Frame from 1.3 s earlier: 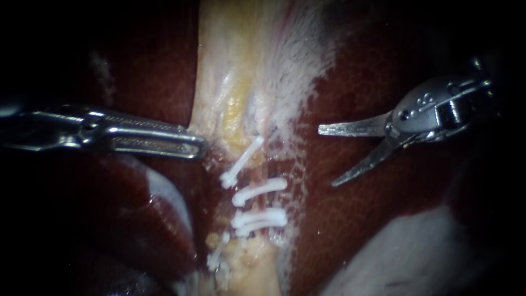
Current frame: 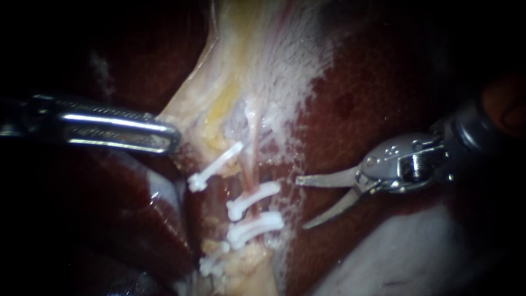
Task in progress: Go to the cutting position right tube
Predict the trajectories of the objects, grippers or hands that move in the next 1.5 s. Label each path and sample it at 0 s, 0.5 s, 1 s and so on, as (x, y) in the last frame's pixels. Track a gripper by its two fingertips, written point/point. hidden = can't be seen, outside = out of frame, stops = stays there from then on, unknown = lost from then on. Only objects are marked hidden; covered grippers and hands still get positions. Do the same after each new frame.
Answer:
right gripper: (297, 181)/(303, 228) (283, 190)/(287, 230) (268, 198)/(271, 228) (256, 202)/(256, 225)

